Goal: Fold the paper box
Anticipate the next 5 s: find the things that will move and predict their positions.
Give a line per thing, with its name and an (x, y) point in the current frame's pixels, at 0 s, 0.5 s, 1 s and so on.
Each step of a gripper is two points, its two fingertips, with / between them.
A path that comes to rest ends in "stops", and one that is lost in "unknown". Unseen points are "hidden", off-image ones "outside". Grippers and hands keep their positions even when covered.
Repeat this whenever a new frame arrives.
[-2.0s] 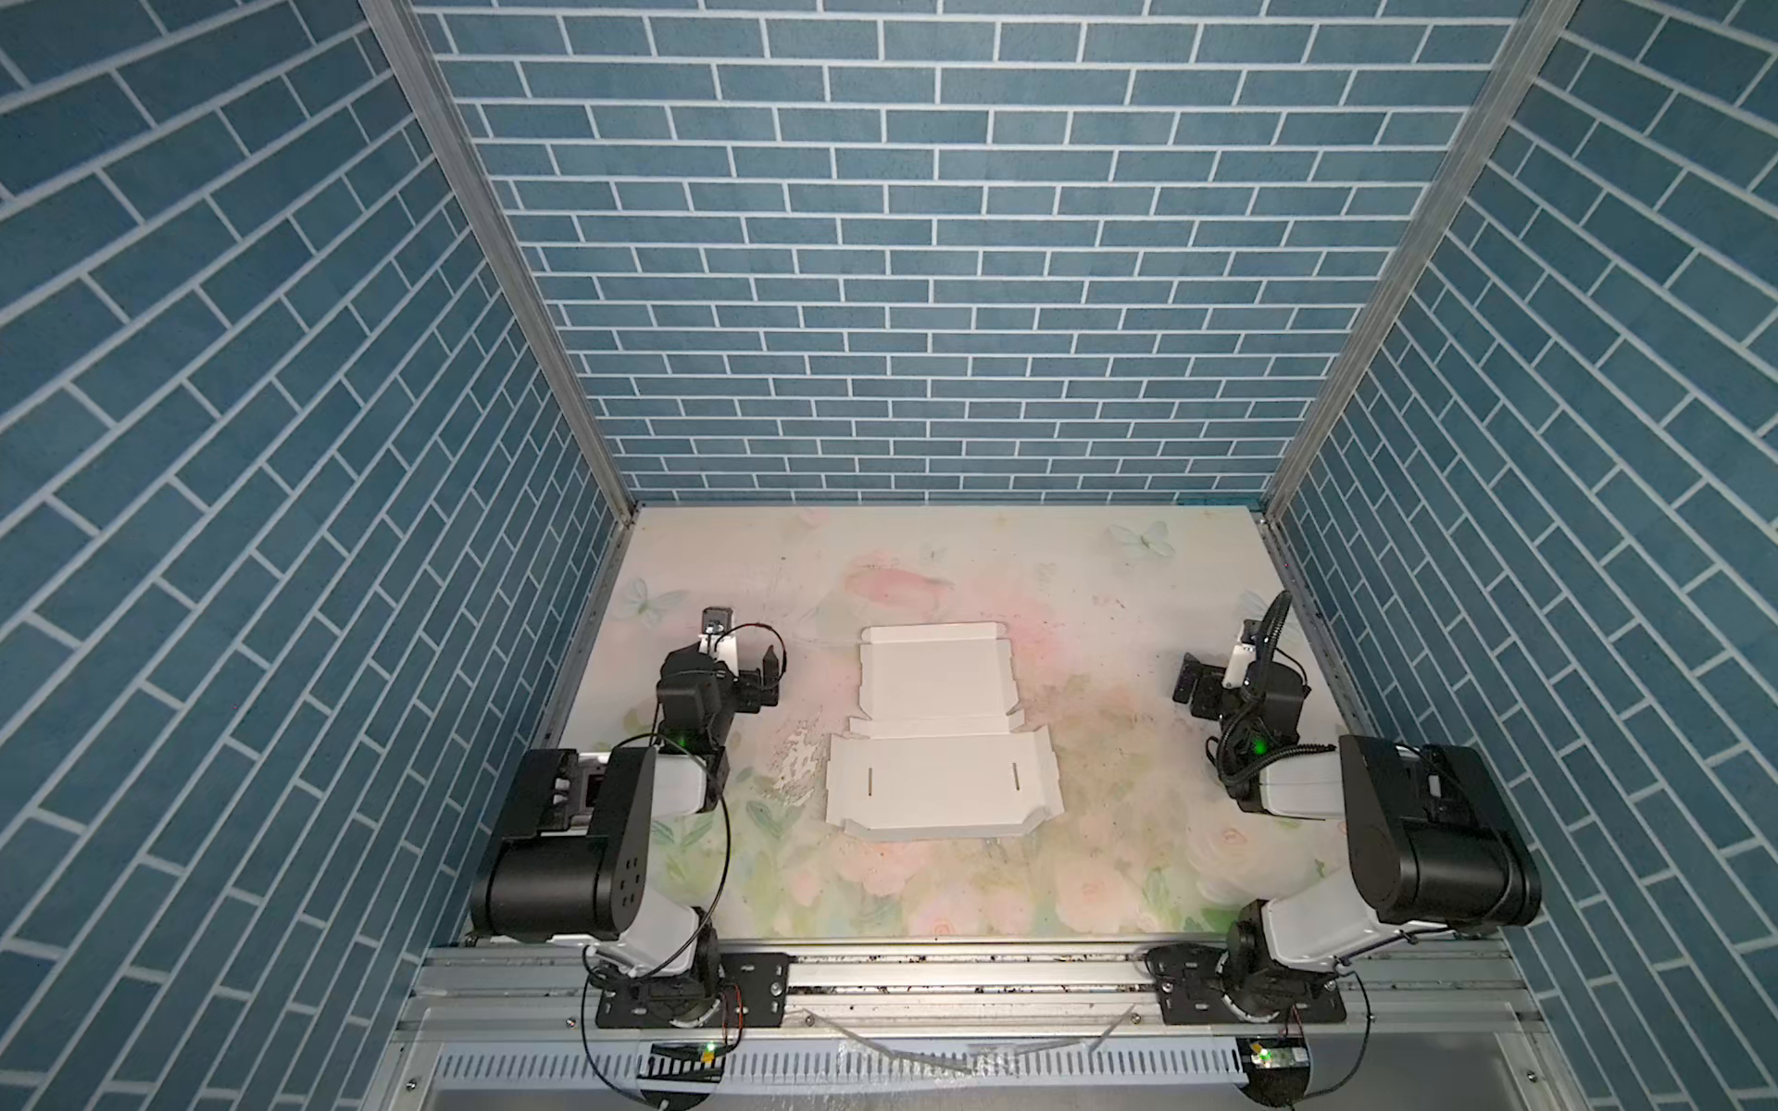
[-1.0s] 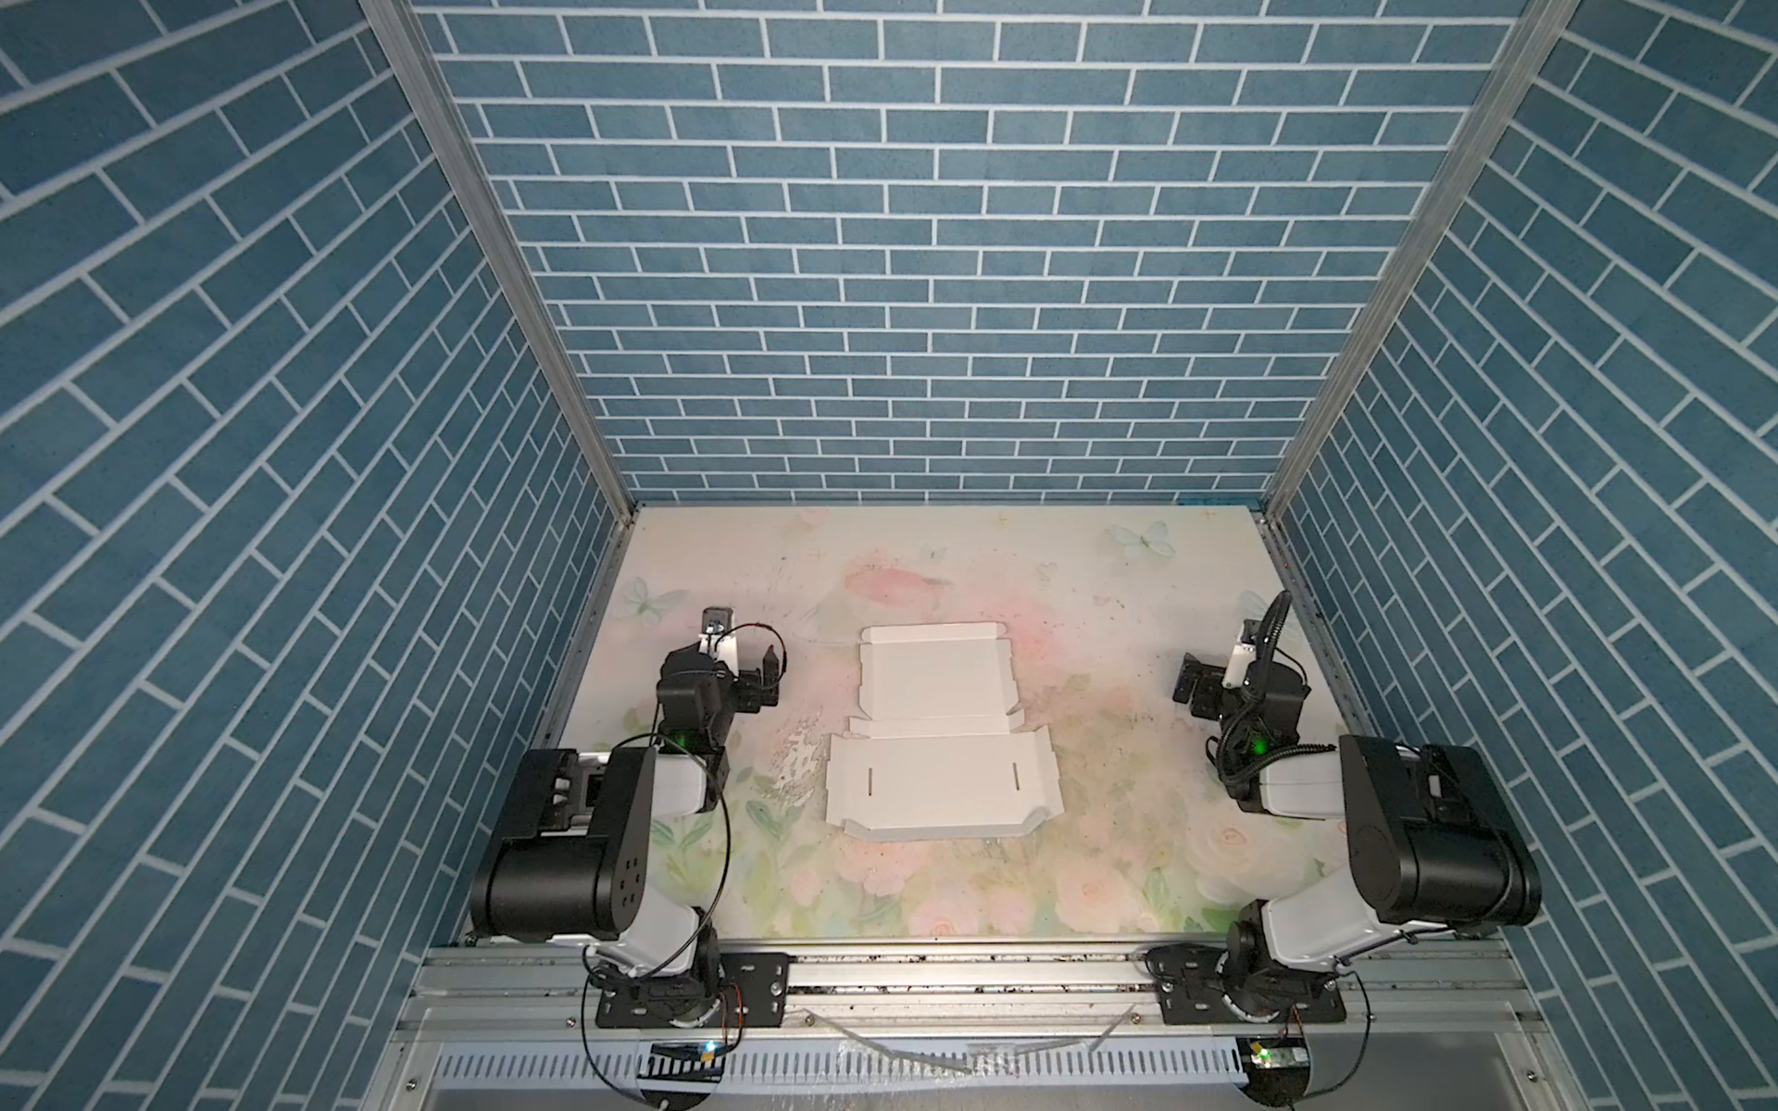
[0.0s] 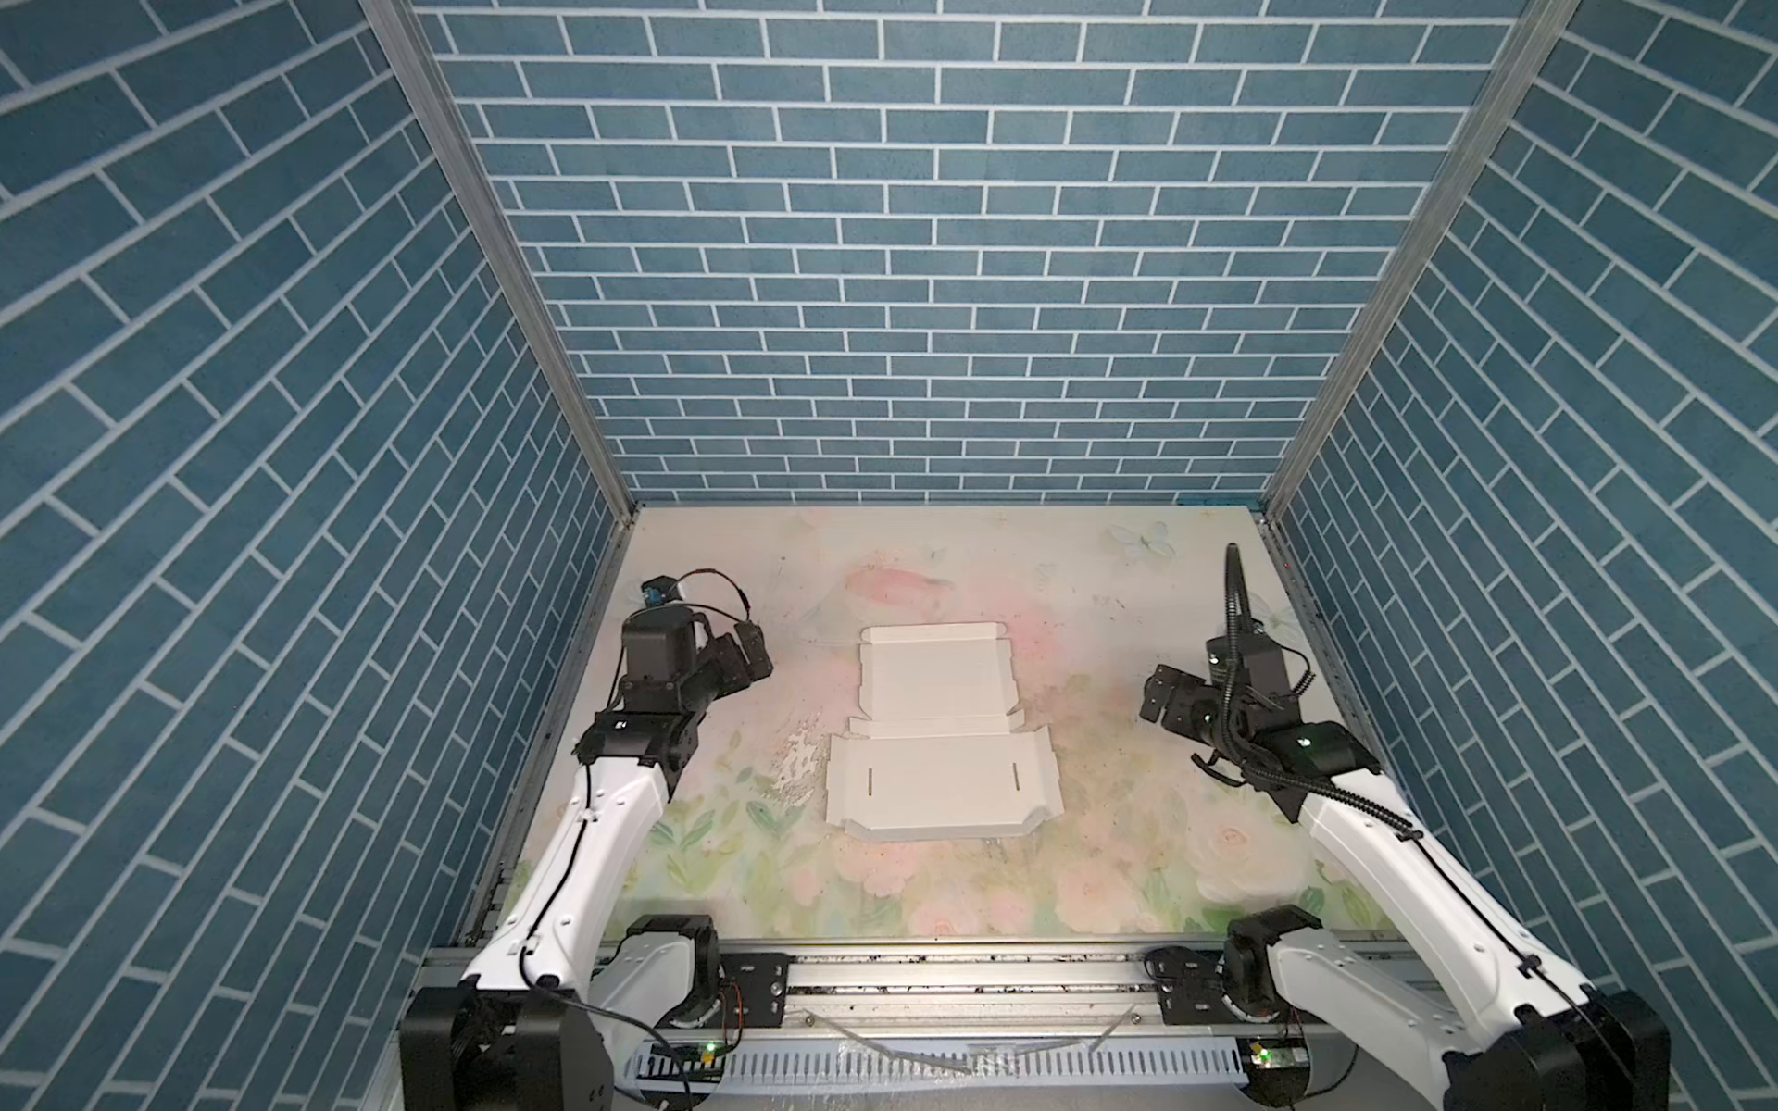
white paper box: (942, 736) (942, 736) (942, 736) (941, 736) (938, 732) (933, 719) (931, 712) (931, 711) (931, 711) (933, 708) (947, 693)
robot's left gripper: (690, 655)/(757, 630) (815, 652)/(827, 651) (893, 646)/(893, 646) (885, 661)/(886, 661) (868, 680)/(868, 680) (856, 711)/(856, 711) (891, 751)/(892, 751) (897, 656)/(898, 656) (855, 648)/(856, 648) (849, 676)/(849, 676) (875, 727)/(876, 727)
robot's right gripper: (1150, 684)/(1218, 709) (1089, 747)/(1090, 747) (984, 762)/(984, 762) (958, 789)/(959, 789) (972, 782)/(973, 782) (990, 752)/(990, 752) (991, 703)/(992, 703) (1009, 662)/(1009, 662) (987, 740)/(988, 740) (995, 736)/(996, 736) (1014, 685)/(1014, 685)

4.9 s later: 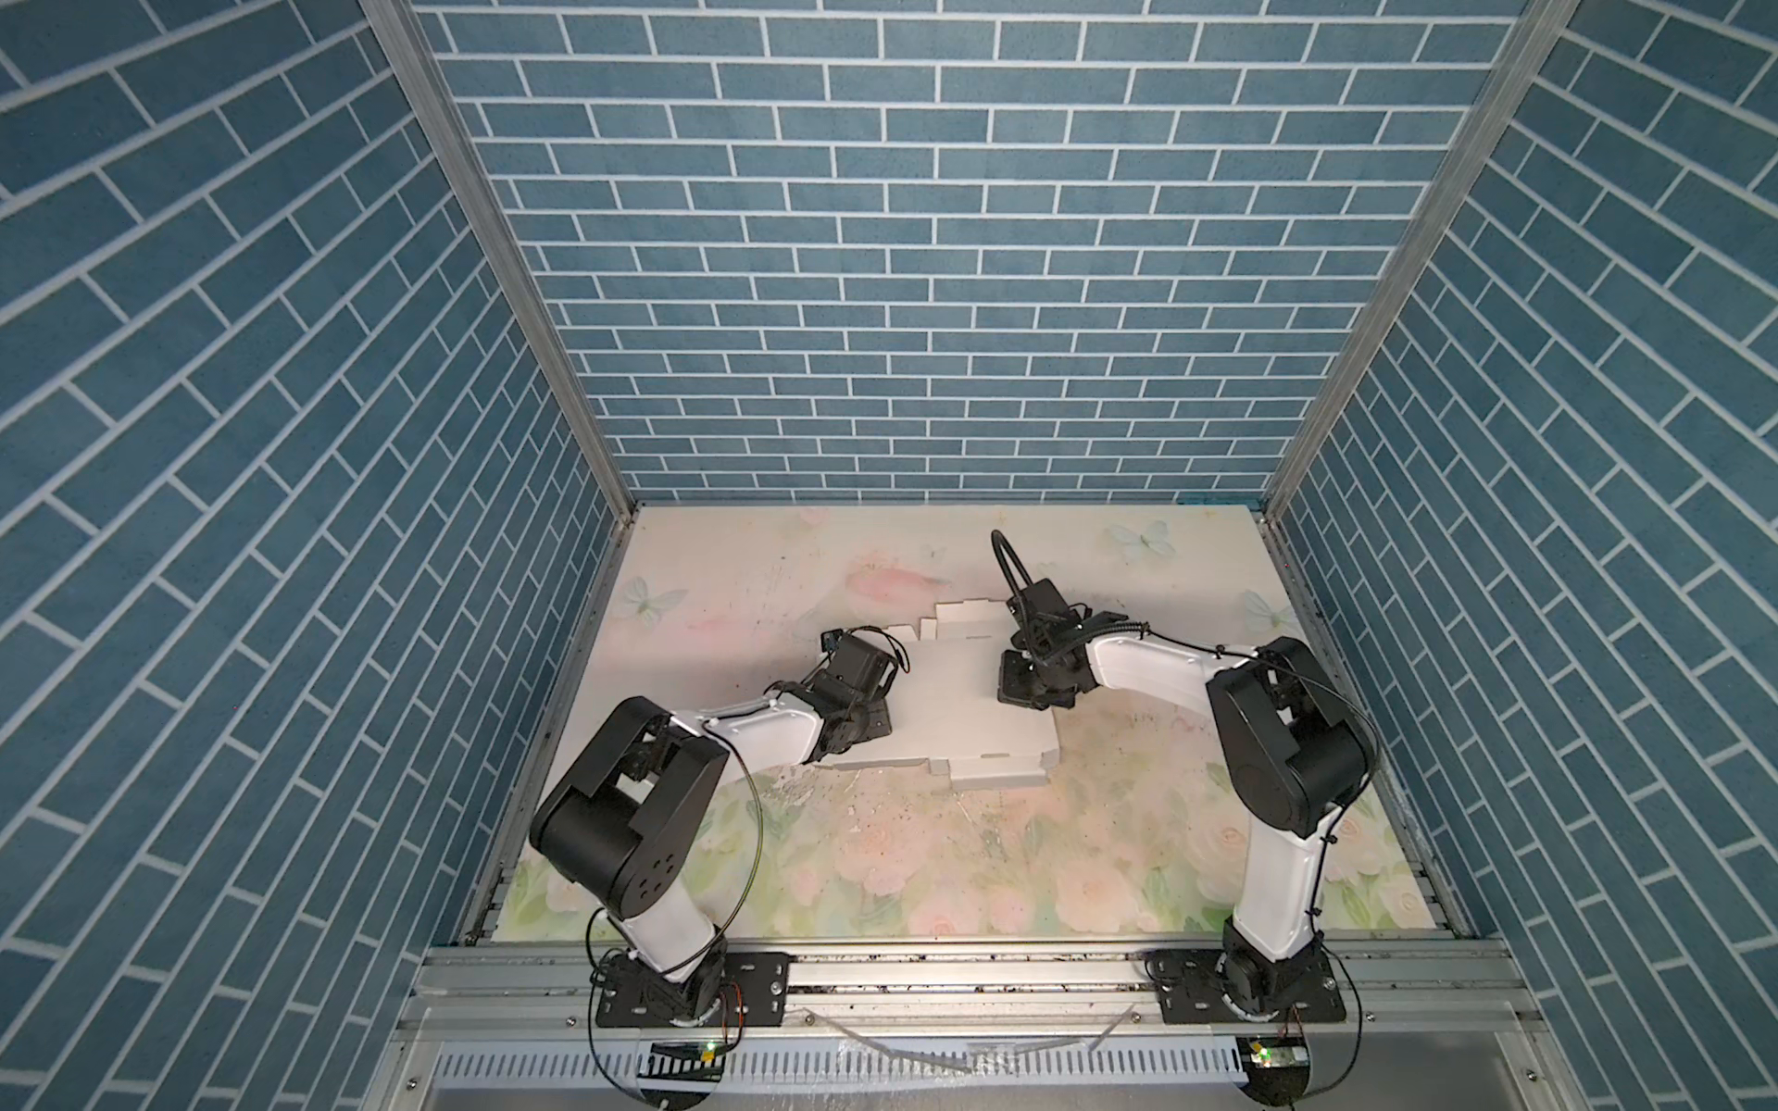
robot's left gripper: (864, 717)/(865, 717) (909, 747)/(910, 747) (881, 696)/(881, 696) (867, 733)/(867, 733) (883, 750)/(884, 750) (954, 782)/(955, 782) (902, 678)/(953, 677) (849, 622)/(894, 618) (869, 618)/(902, 618) (876, 623)/(900, 624) (886, 629)/(899, 629)
robot's right gripper: (1013, 697)/(1013, 697) (1006, 651)/(1007, 651) (1040, 666)/(1041, 666) (1030, 692)/(1031, 693) (1005, 662)/(1005, 662) (988, 655)/(989, 655) (989, 619)/(1017, 622) (1017, 632)/(1047, 638) (1010, 657)/(1033, 662) (1002, 665)/(1022, 669) (1002, 670)/(1020, 674)

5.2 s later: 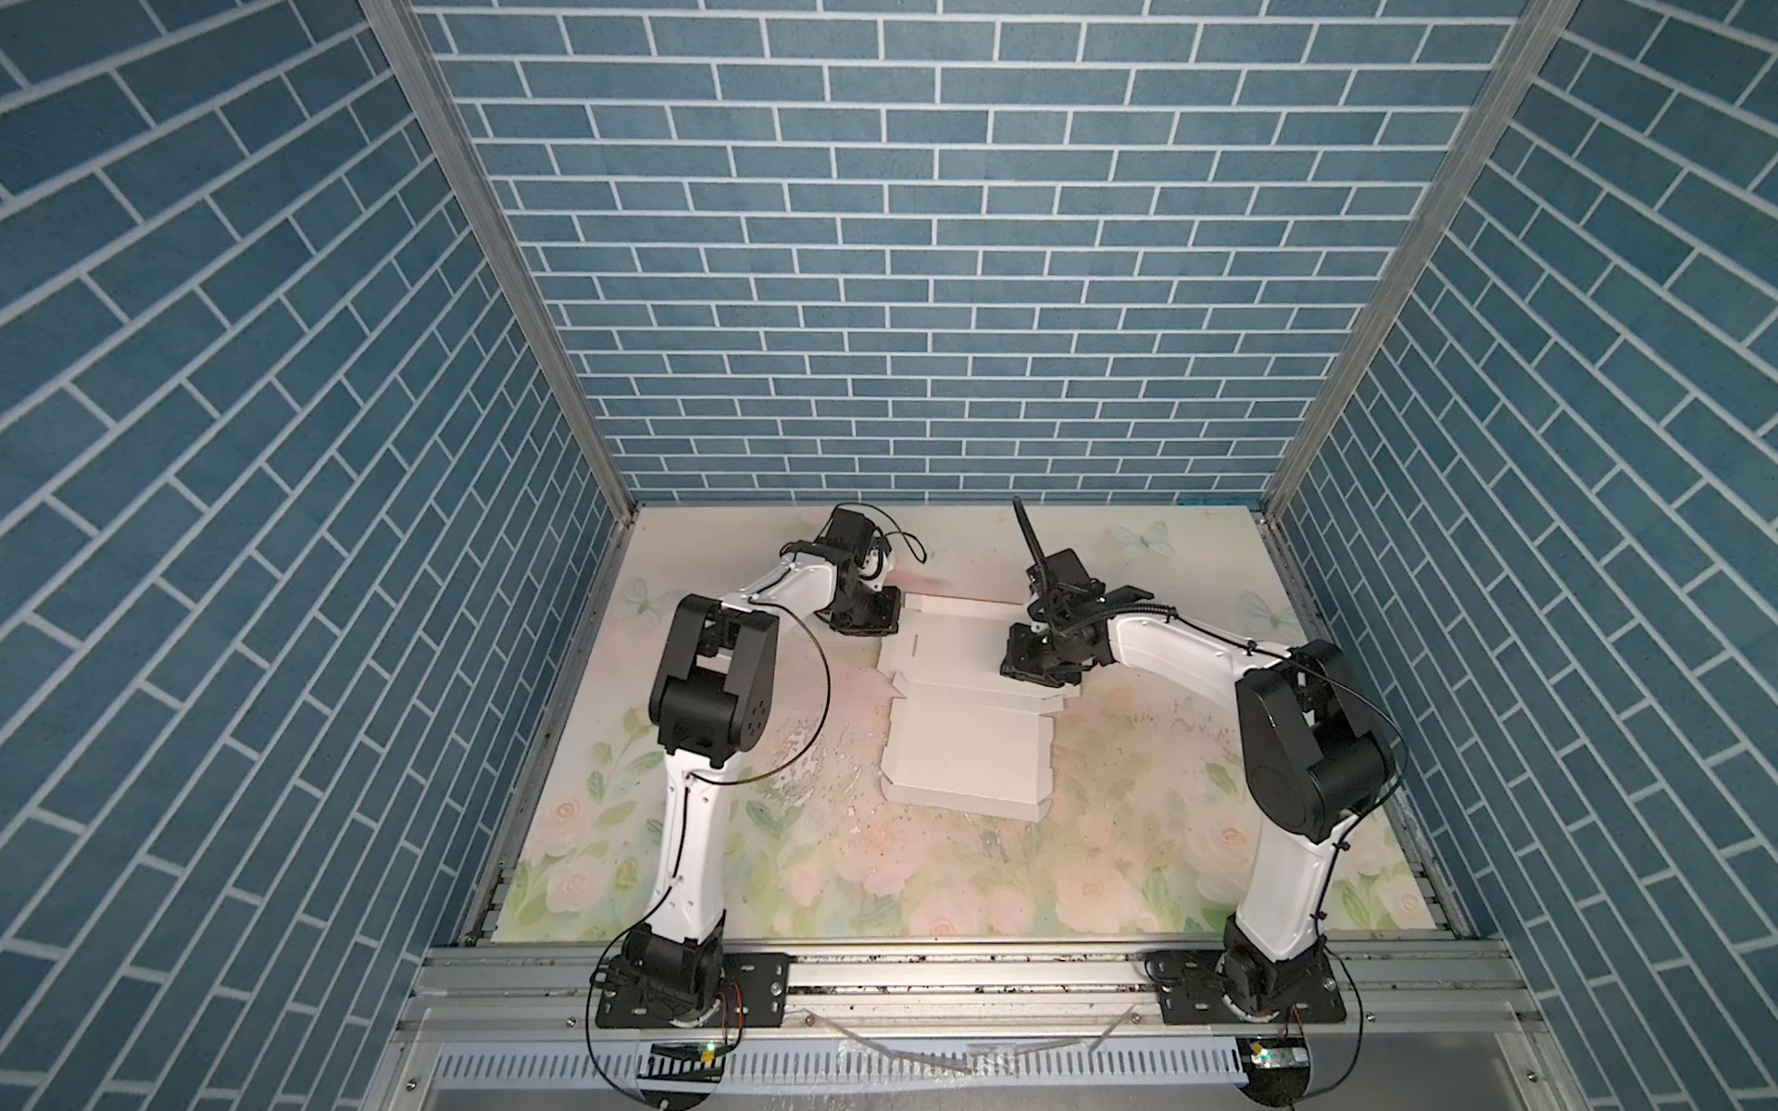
robot's left gripper: (891, 627)/(896, 627) (889, 633)/(890, 633) (860, 628)/(861, 628) (868, 637)/(869, 637) (877, 638)/(879, 638) (880, 639)/(881, 639) (882, 641)/(883, 641) (882, 640)/(883, 640) (882, 638)/(883, 638) (868, 655)/(892, 656) (847, 662)/(878, 663)
robot's right gripper: (1002, 670)/(1020, 674) (1002, 670)/(1020, 674) (994, 622)/(1021, 640) (996, 574)/(1017, 607) (989, 552)/(1005, 588) (979, 561)/(991, 588) (975, 570)/(984, 589) (971, 576)/(977, 588) (970, 575)/(972, 580) (967, 571)/(968, 574) (967, 587)/(967, 588)

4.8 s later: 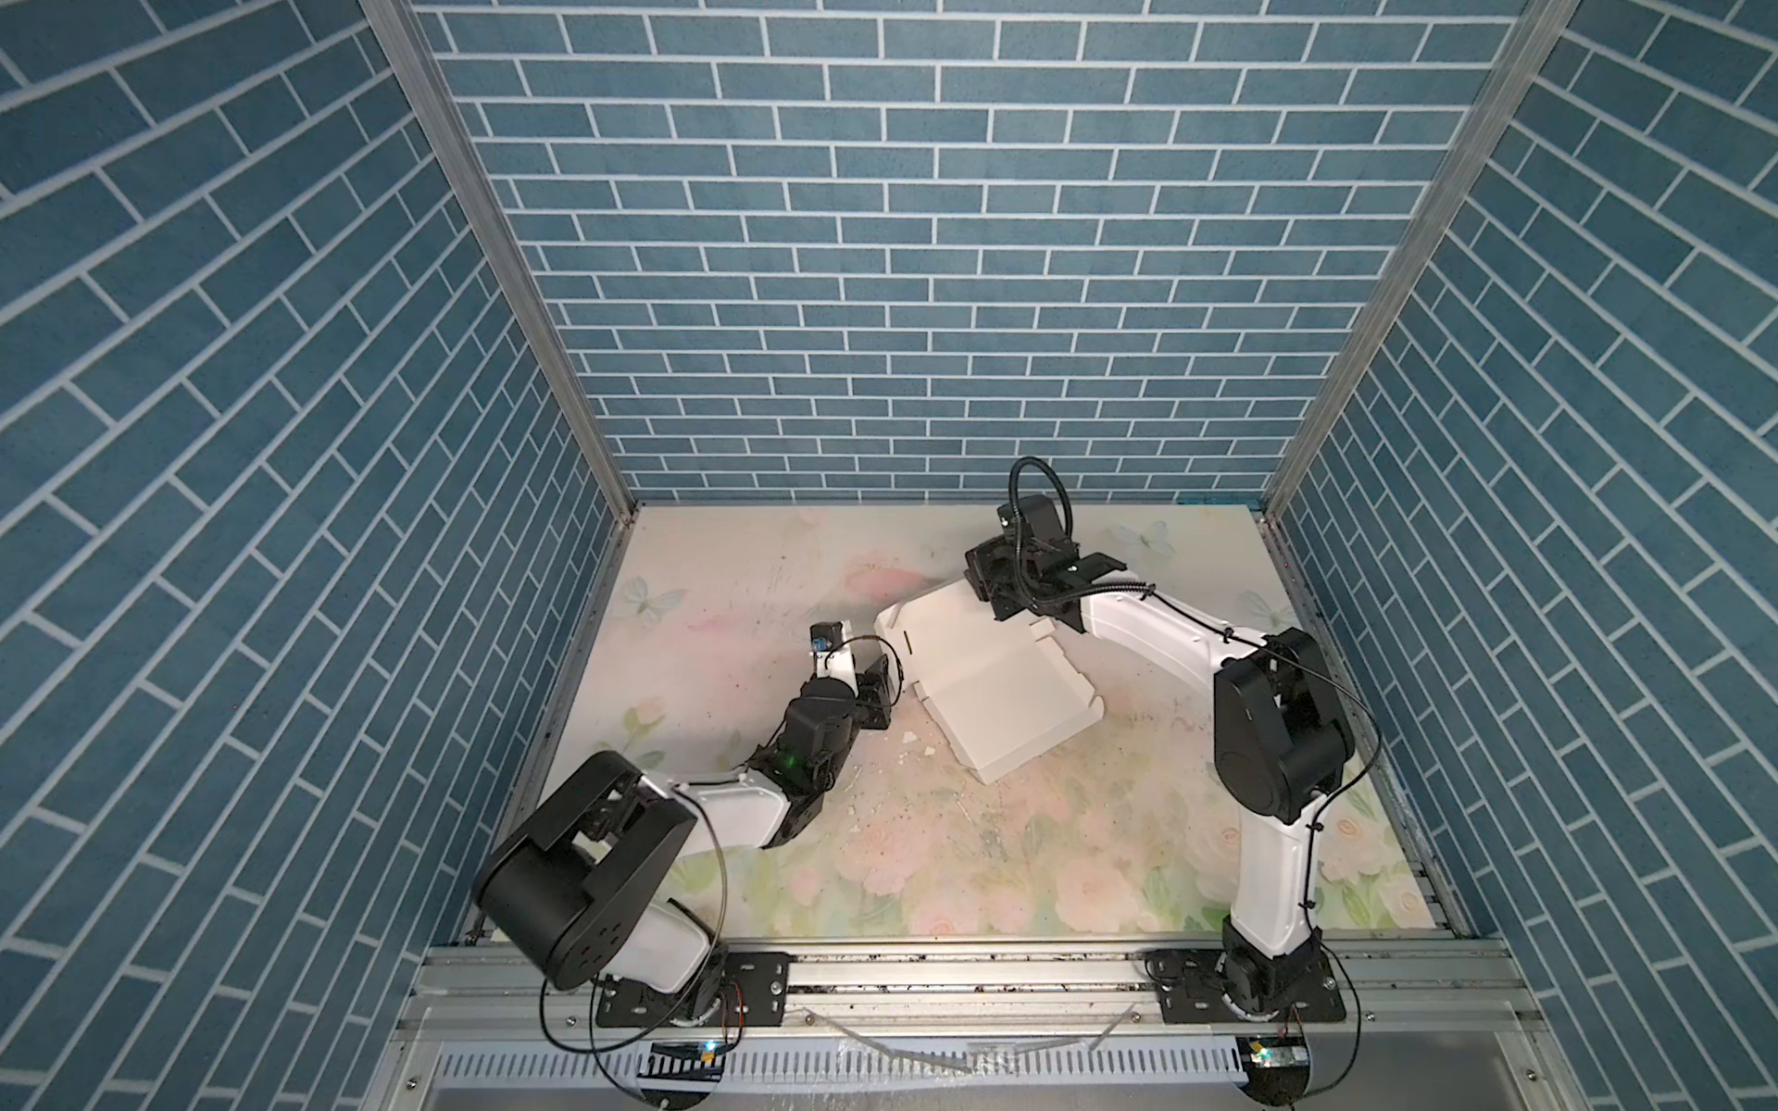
white paper box: (989, 672) (1000, 692) (1003, 669) (1003, 664) (1008, 664) (1020, 664) (1029, 659) stops
robot's left gripper: (855, 658)/(885, 658) (837, 674)/(868, 675) (849, 689)/(879, 691) (870, 678)/(896, 681) (876, 680)/(900, 684) (883, 693)/(908, 698) (899, 692)/(924, 698) (915, 686)/(939, 693) (927, 677)/(949, 685) (931, 681)/(953, 689) (941, 680)/(964, 689)

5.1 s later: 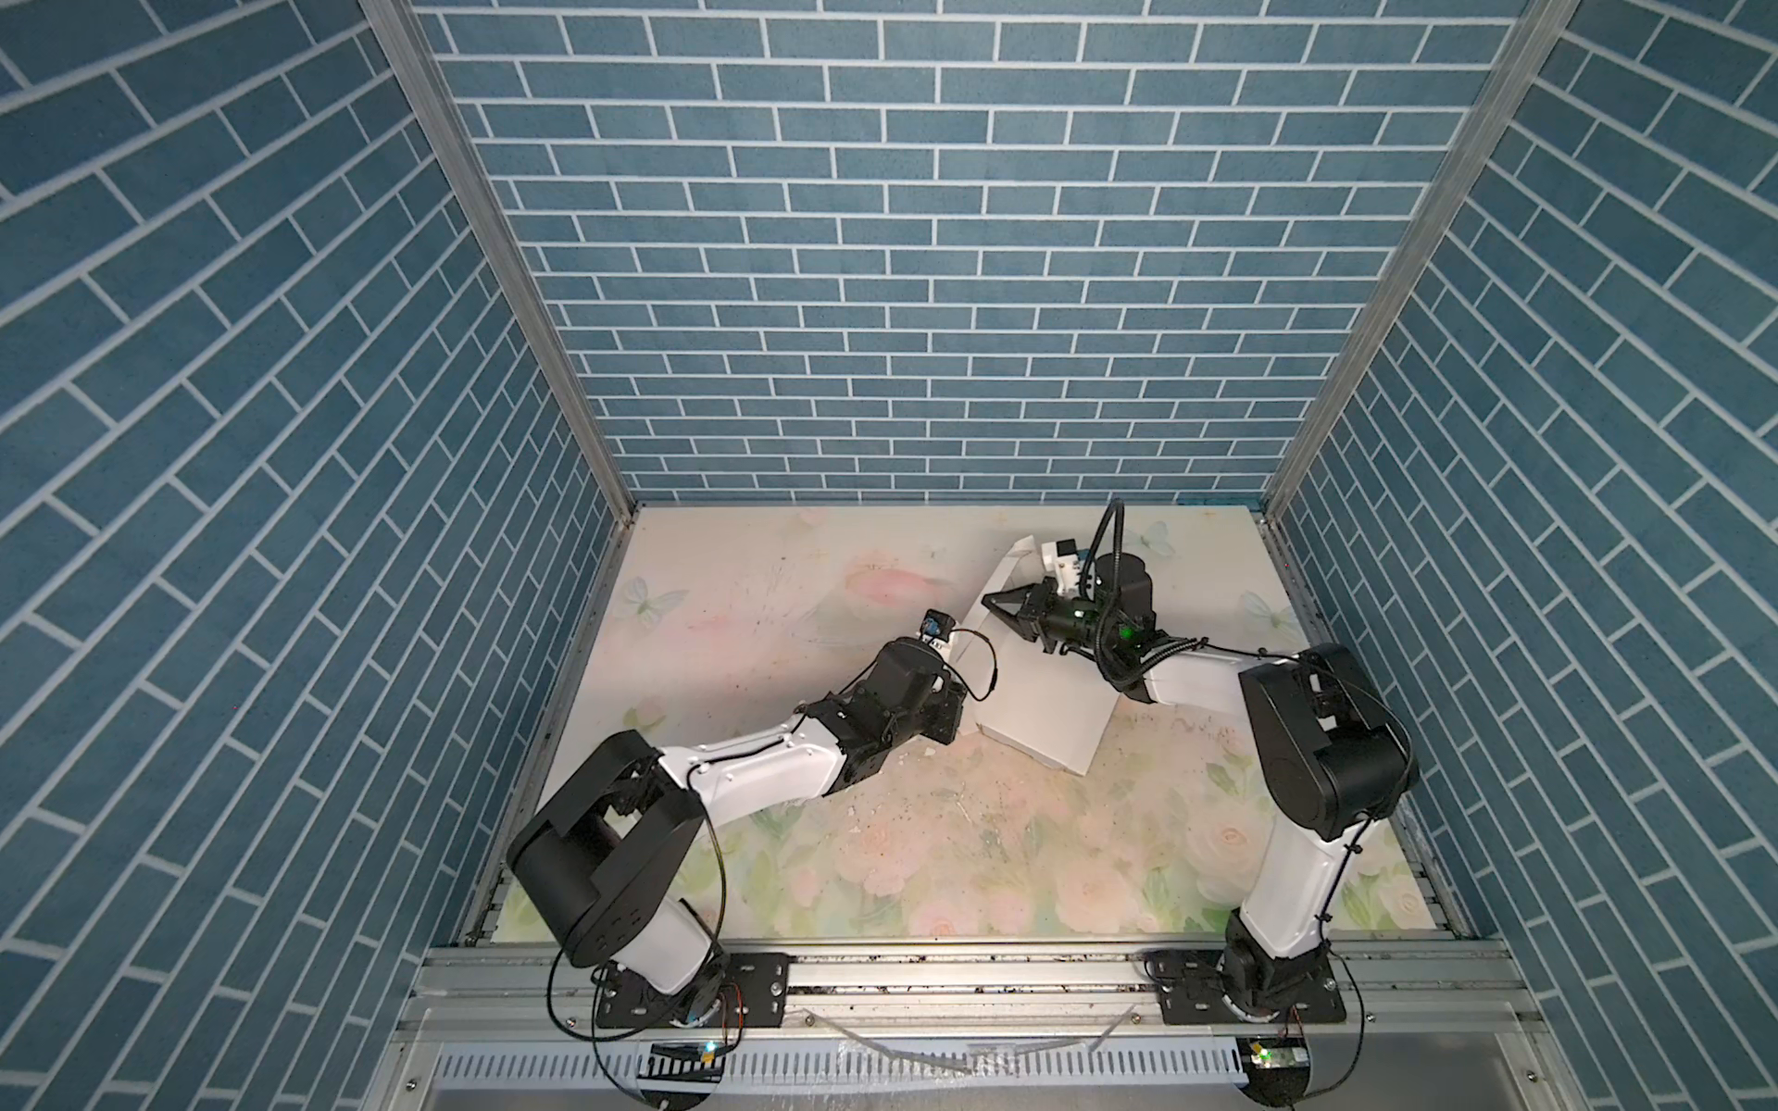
white paper box: (1045, 658) (1052, 660) (1060, 667) (1063, 669) (1052, 667) (1024, 657) (1007, 650) (1002, 647) (1005, 647) stops
robot's left gripper: (943, 680)/(966, 689) (949, 682)/(976, 692) (957, 684)/(986, 693) (958, 680)/(1000, 694) (928, 677)/(979, 697) (854, 693)/(905, 707) (863, 701)/(901, 714) (890, 697)/(922, 711) (900, 684)/(927, 698) (921, 682)/(944, 694) (928, 679)/(946, 689)

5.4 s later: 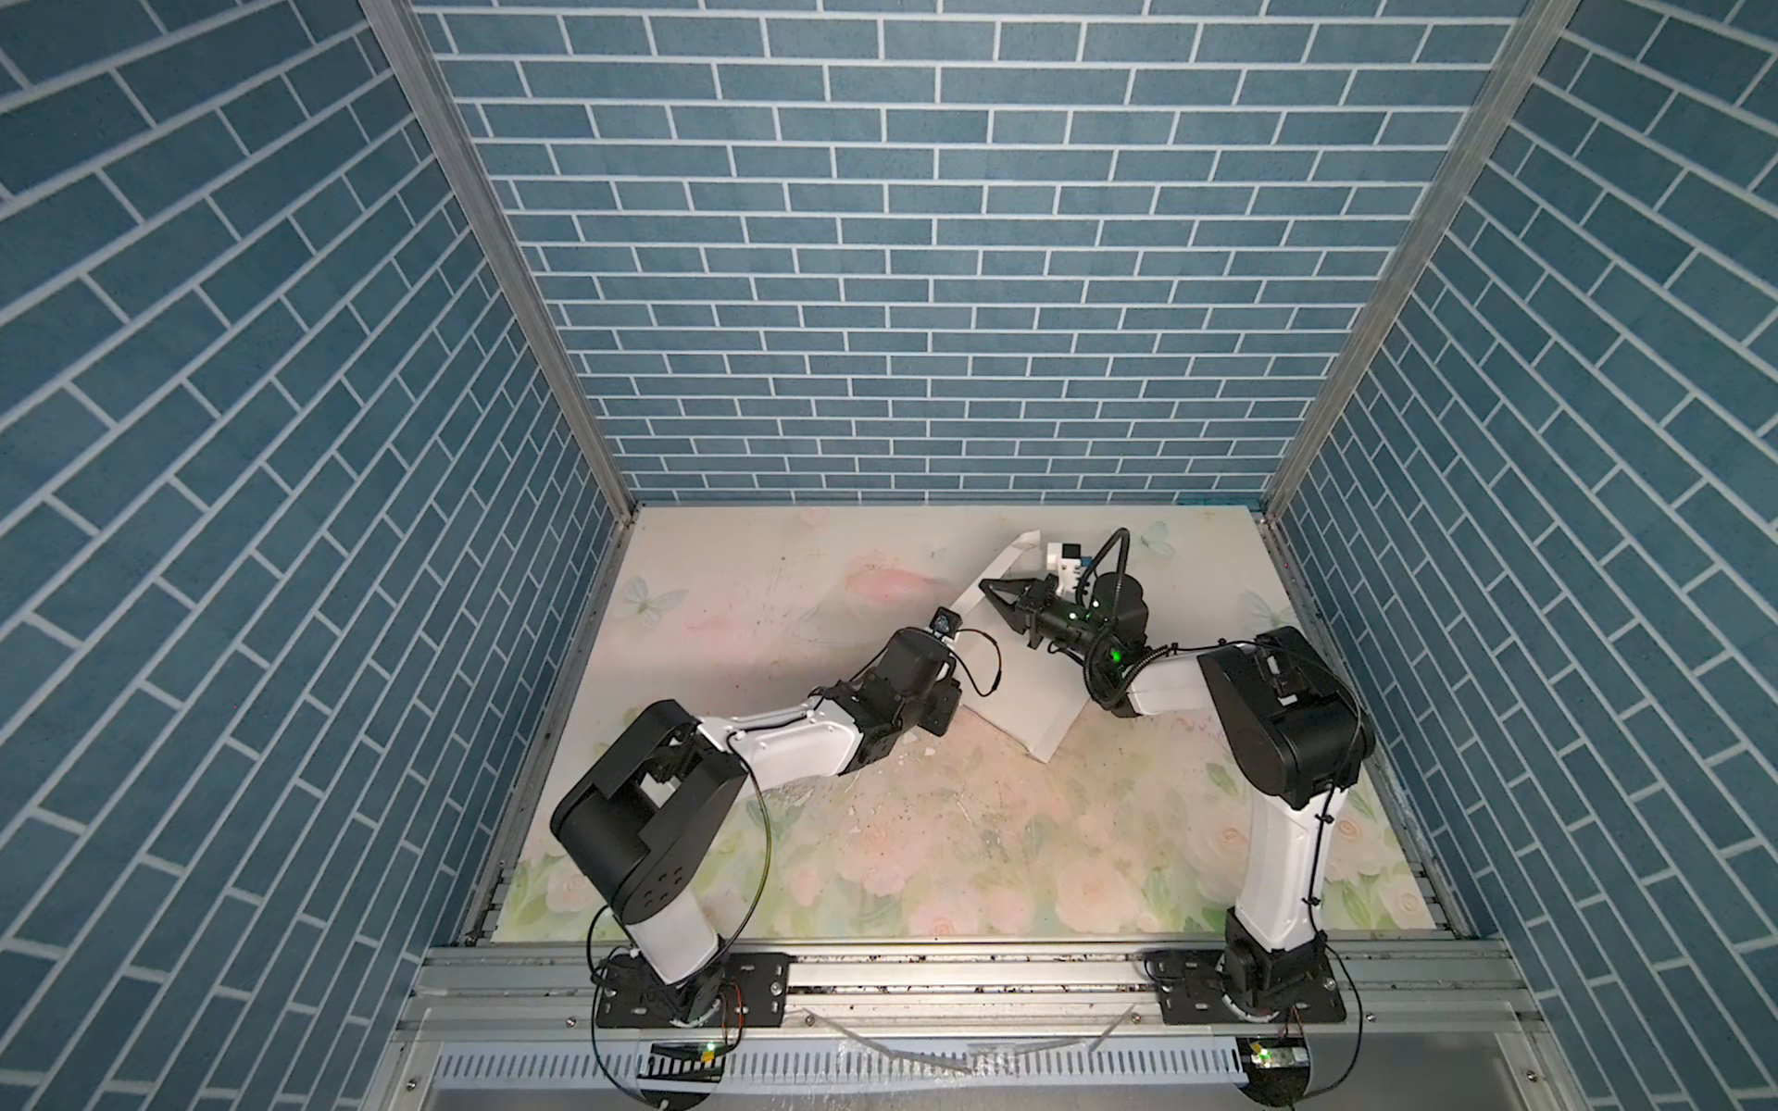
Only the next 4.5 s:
robot's left gripper: (932, 671)/(953, 683) (933, 672)/(956, 684) (931, 671)/(957, 683) (924, 656)/(954, 669) (915, 660)/(948, 674) (889, 653)/(927, 666) (855, 686)/(892, 698) (888, 698)/(916, 709) (909, 691)/(933, 702) (930, 687)/(952, 698)

